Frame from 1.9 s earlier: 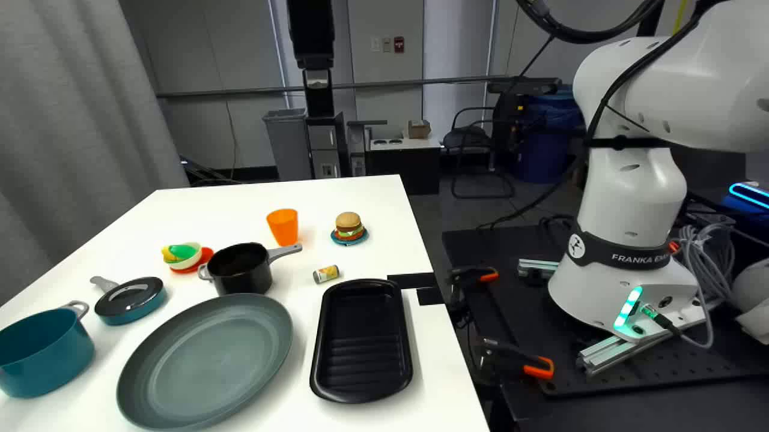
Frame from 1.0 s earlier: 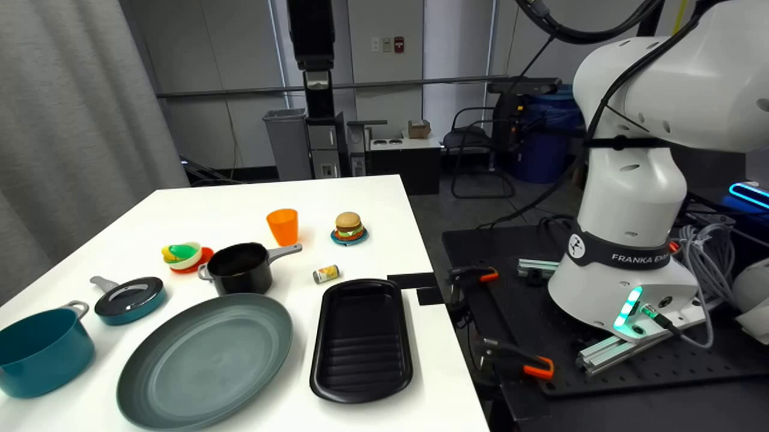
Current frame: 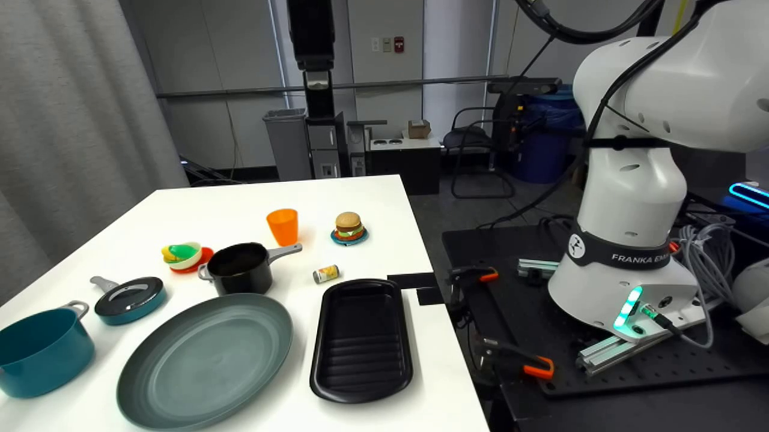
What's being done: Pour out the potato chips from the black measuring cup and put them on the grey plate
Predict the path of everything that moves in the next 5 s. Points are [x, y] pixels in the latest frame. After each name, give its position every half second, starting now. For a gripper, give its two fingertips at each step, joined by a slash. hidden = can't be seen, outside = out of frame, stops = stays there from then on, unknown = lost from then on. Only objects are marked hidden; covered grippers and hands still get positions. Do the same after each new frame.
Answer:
gripper: [320, 99]/[320, 117] [320, 99]/[320, 117] [320, 99]/[320, 117] [320, 100]/[321, 118] [327, 127]/[329, 149] [321, 159]/[317, 187] [330, 174]/[323, 203] [322, 188]/[312, 218] [318, 200]/[308, 230] [320, 203]/[310, 233] [323, 209]/[317, 239]

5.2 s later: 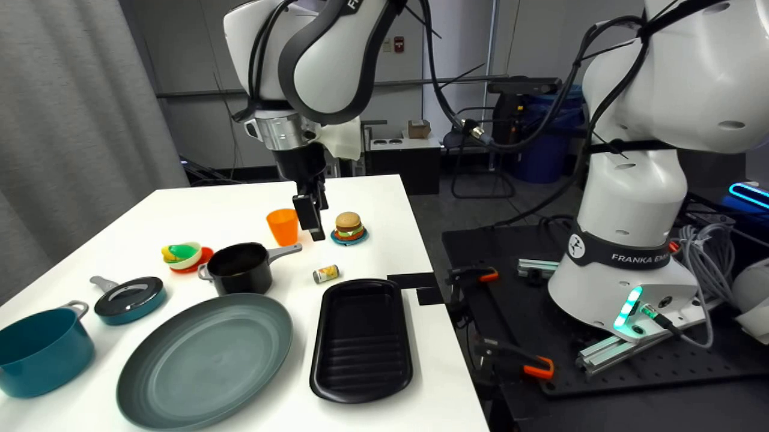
gripper: [322, 209]/[320, 238] [313, 212]/[313, 239] [299, 222]/[298, 250] [293, 231]/[293, 259] [288, 238]/[289, 265] [285, 241]/[286, 269] [281, 243]/[282, 270] [280, 243]/[280, 271] [281, 251]/[282, 268] stops

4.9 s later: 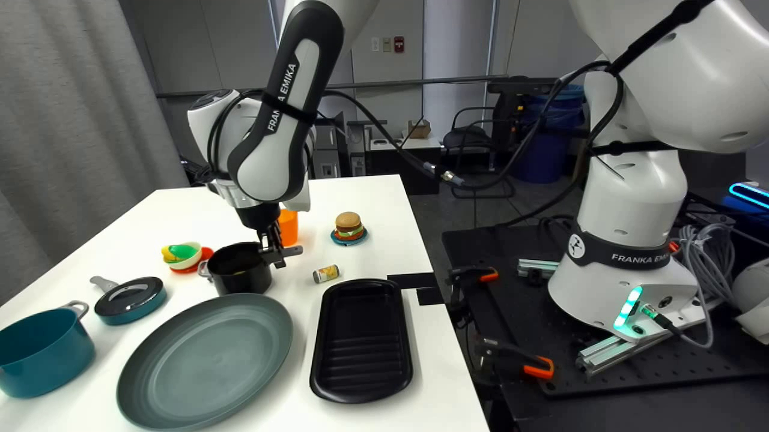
black measuring cup with grey handle: [243, 266] [243, 252] [232, 246] [221, 244] [216, 250] [217, 247] [223, 242] [214, 239] [197, 230] [175, 228] hidden
yellow potato chip: hidden hidden hidden hidden hidden [222, 248] [228, 242] [220, 244] [205, 229] [187, 226] hidden
yellow potato chip: hidden hidden hidden hidden hidden [216, 253] [225, 248] [215, 250] [201, 235] [183, 233] hidden
yellow potato chip: hidden hidden hidden hidden hidden hidden [220, 253] [212, 255] [198, 241] [180, 240] hidden
yellow potato chip: hidden hidden hidden hidden hidden hidden hidden [208, 260] [197, 248] [181, 247] hidden
gripper: [281, 255]/[282, 265] [281, 237]/[281, 246] [273, 231]/[272, 241] [260, 228]/[261, 238] [260, 229]/[262, 240] [259, 224]/[262, 236] [265, 222]/[267, 235] [255, 216]/[259, 230] [239, 199]/[246, 213] [218, 190]/[227, 206] [200, 162]/[212, 179]

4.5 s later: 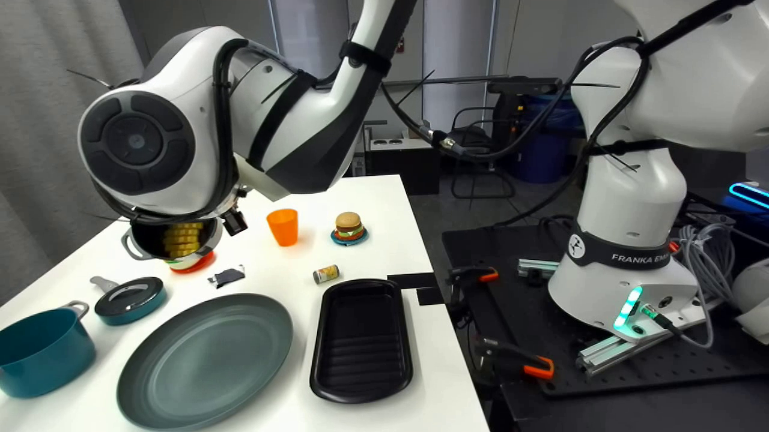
black measuring cup with grey handle: [175, 228] hidden hidden hidden hidden [95, 127] [74, 121] [70, 120] [86, 118] [127, 118] hidden
yellow potato chip: [187, 226] hidden hidden hidden hidden hidden [120, 216] [176, 348] [168, 352] stops
yellow potato chip: [183, 233] hidden hidden hidden hidden hidden hidden [172, 384] stops
yellow potato chip: [180, 240] hidden hidden hidden hidden hidden hidden [156, 390] stops
yellow potato chip: [181, 247] hidden hidden hidden hidden hidden hidden [168, 407] stops
gripper: [219, 191]/[228, 207] [201, 165]/[213, 181] [180, 139]/[194, 155] [152, 123]/[170, 140] [147, 98]/[165, 116] [138, 78]/[158, 97] [115, 66]/[137, 85] [111, 62]/[134, 81] [127, 59]/[148, 78] [184, 73]/[200, 92] [236, 102]/[245, 121]

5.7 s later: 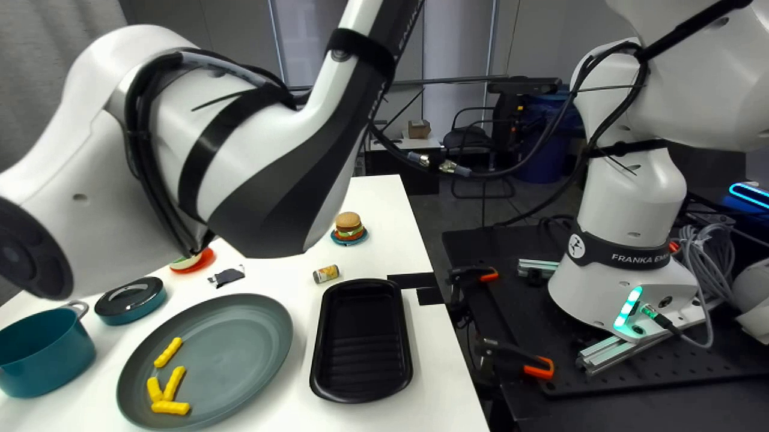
black measuring cup with grey handle: hidden [272, 172] [278, 184] [263, 202] [249, 220] [235, 237] [232, 249] [226, 258] [217, 261] stops
gripper: [288, 161]/[288, 180] [321, 158]/[318, 172] [312, 181]/[307, 194] [297, 203]/[290, 215] [287, 222]/[282, 234] [274, 231]/[269, 243] [270, 239]/[267, 251] [264, 250]/[261, 262] [255, 254]/[252, 266] [254, 253]/[251, 266] [256, 244]/[248, 274]

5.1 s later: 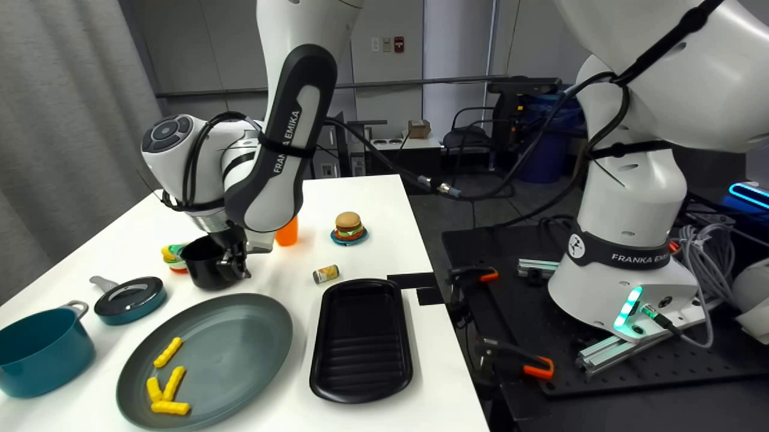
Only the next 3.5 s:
gripper: [256, 242]/[247, 274] [256, 239]/[246, 274] [262, 220]/[251, 255] [256, 205]/[242, 241] [257, 197]/[239, 234] [258, 196]/[235, 237] [263, 204]/[240, 248] [266, 205]/[242, 250]

